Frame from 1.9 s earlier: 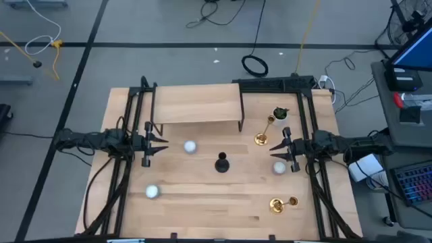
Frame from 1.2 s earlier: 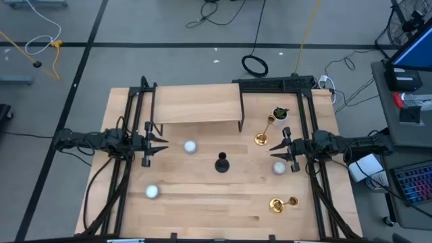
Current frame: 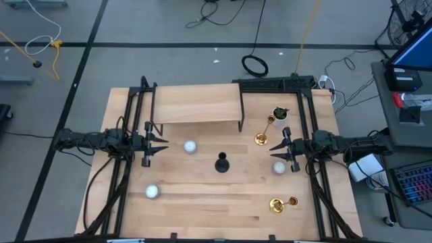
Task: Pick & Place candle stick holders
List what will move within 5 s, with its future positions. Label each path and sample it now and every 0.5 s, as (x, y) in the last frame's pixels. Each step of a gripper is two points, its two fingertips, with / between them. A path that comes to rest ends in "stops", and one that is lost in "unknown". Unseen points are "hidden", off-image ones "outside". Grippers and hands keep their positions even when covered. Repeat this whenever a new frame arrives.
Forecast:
robot's right gripper: (271, 155)/(270, 150) (271, 155)/(270, 150) (271, 155)/(270, 150) (271, 155)/(270, 150) (271, 155)/(270, 150) (271, 154)/(270, 150) (272, 153)/(271, 149) (271, 143)/(271, 138) (267, 130)/(271, 123) (265, 127)/(268, 121) (266, 124)/(266, 123)

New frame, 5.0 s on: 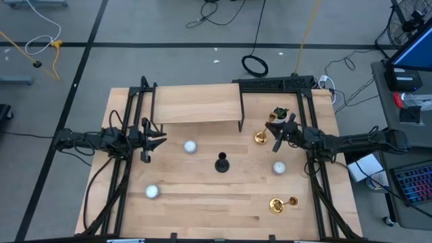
gold candlestick holder: (265, 130) (268, 114) (250, 99) (234, 86) (231, 83) stops
robot's left gripper: (167, 135)/(167, 139) (166, 135)/(166, 139) (165, 133)/(165, 138) (165, 133)/(165, 137) (165, 133)/(165, 137) (165, 133)/(165, 137) (165, 134)/(165, 138) (167, 140)/(166, 144) (183, 143)/(183, 147) (203, 154)/(202, 159) (217, 158)/(216, 165)
robot's right gripper: (266, 124)/(266, 123) (270, 107)/(271, 107) (251, 92)/(251, 91) (233, 80)/(233, 79) (230, 76)/(231, 75) (229, 78)/(232, 74) (230, 91)/(236, 82) (240, 121)/(242, 111) (242, 144)/(243, 134) (245, 149)/(245, 139) (245, 149)/(245, 139)

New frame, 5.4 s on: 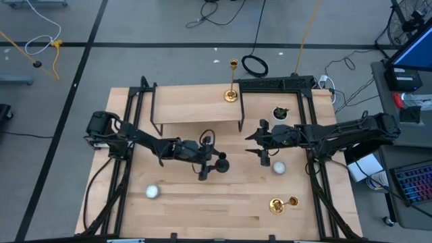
black candlestick holder: (222, 163) (219, 156) (216, 149) (193, 116) (174, 95) (164, 90) stops
robot's left gripper: (223, 156)/(222, 167) (224, 156)/(224, 157) (218, 147)/(218, 148) (190, 109)/(191, 111) (170, 84)/(171, 85) (159, 81)/(161, 82) (159, 82)/(163, 84) (158, 82)/(166, 86) stops
robot's right gripper: (245, 149)/(245, 139) (245, 149)/(245, 139) (245, 149)/(245, 139) (245, 149)/(245, 139) (245, 149)/(245, 139) (245, 149)/(245, 139) (247, 155)/(246, 145) (269, 168)/(266, 158) (288, 194)/(283, 187) (290, 204)/(281, 196) (287, 207)/(278, 199)

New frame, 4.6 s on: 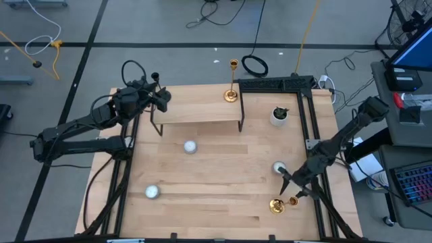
gold candlestick holder: (283, 205) (283, 205) (281, 203) (277, 198) (264, 186) (251, 157) (229, 136) (209, 116) (198, 97) (198, 90) (199, 89)
robot's left gripper: (158, 83)/(165, 87) (158, 83)/(165, 87) (158, 83)/(165, 87) (158, 83)/(166, 87) (163, 87)/(170, 92) (170, 93)/(175, 101) (179, 113)/(179, 122) (180, 122)/(179, 132) (181, 126)/(179, 137) stops
robot's right gripper: (289, 204)/(281, 196) (284, 205)/(276, 197) (282, 208)/(278, 204) (277, 202)/(276, 201) (264, 187)/(263, 187) (247, 155)/(247, 154) (226, 135)/(226, 135) (204, 114)/(204, 113) (195, 92)/(195, 92) (197, 85)/(198, 84) (198, 84)/(198, 84)

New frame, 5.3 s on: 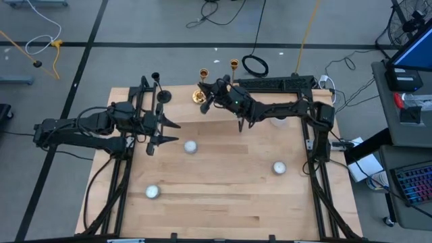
white candle in glass: (153, 192) (153, 192) (153, 192) (153, 192) (153, 192) (153, 192) (153, 192) (153, 192) (153, 192) (158, 191) (166, 190)
robot's left gripper: (181, 127)/(179, 138) (181, 127)/(179, 138) (181, 126)/(179, 136) (181, 124)/(180, 134) (179, 136)/(178, 145) (177, 155)/(177, 163) (156, 177)/(155, 186) (152, 179)/(153, 188) (153, 180)/(153, 186) (158, 186)/(158, 186) (169, 167)/(169, 167)
robot's right gripper: (199, 83)/(200, 82) (198, 86)/(200, 83) (197, 87)/(201, 82) (196, 93)/(198, 89) (196, 109)/(199, 103) (201, 126)/(203, 120) (207, 130)/(209, 124) stops

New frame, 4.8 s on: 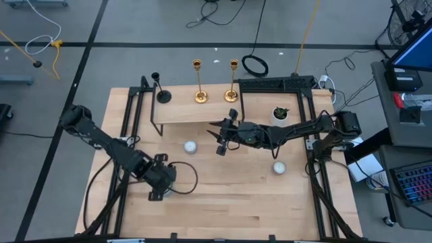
white candle in glass: (166, 190) hidden hidden hidden (168, 111) stops
robot's left gripper: (169, 181)/(169, 181) (171, 141)/(171, 141) (167, 111)/(167, 111) (166, 105)/(166, 105) (165, 104)/(165, 105) (169, 103)/(170, 105) (175, 122)/(175, 124) (189, 149)/(189, 151) (192, 149)/(192, 153) stops
robot's right gripper: (207, 129)/(209, 123) (207, 129)/(209, 123) (207, 129)/(210, 124) (207, 129)/(210, 124) (207, 130)/(210, 124) (209, 132)/(211, 126) (213, 147)/(215, 138) (222, 150)/(223, 140) stops

